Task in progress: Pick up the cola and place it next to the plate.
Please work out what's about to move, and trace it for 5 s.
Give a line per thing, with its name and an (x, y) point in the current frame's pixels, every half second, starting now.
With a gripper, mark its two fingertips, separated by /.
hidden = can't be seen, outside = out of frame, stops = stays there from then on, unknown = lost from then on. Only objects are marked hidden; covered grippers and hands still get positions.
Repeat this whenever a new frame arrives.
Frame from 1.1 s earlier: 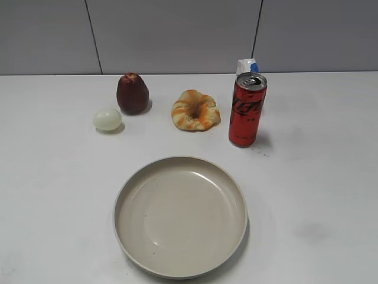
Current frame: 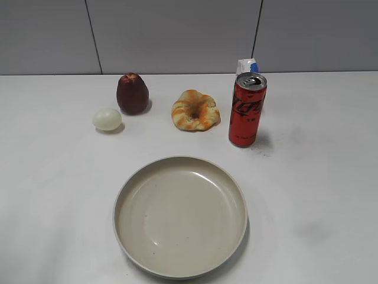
red cola can: (247, 109) (247, 109) (247, 109) (247, 109) (247, 109) (247, 108) (228, 88) (159, 58) (84, 88) (64, 145) (73, 164)
robot's left gripper: outside outside (217, 17)/(248, 32) (241, 62)/(271, 76) (242, 78)/(270, 91) (243, 87)/(267, 98) (241, 65)/(263, 77) (142, 19)/(166, 25) (69, 59)/(95, 64) (32, 122)/(63, 127) (52, 147)/(82, 155)

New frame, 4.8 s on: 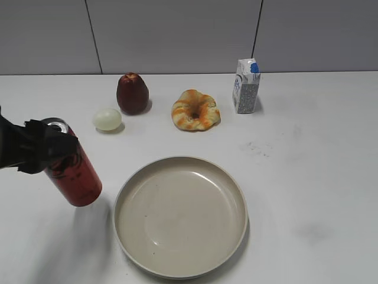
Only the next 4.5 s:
red cola can: (71, 162) (79, 168) (85, 174) (84, 176) stops
robot's left gripper: (41, 145)/(72, 153) (61, 159)/(91, 165) (62, 159)/(92, 164) (58, 170)/(96, 177) (45, 119)/(86, 126) outside outside stops

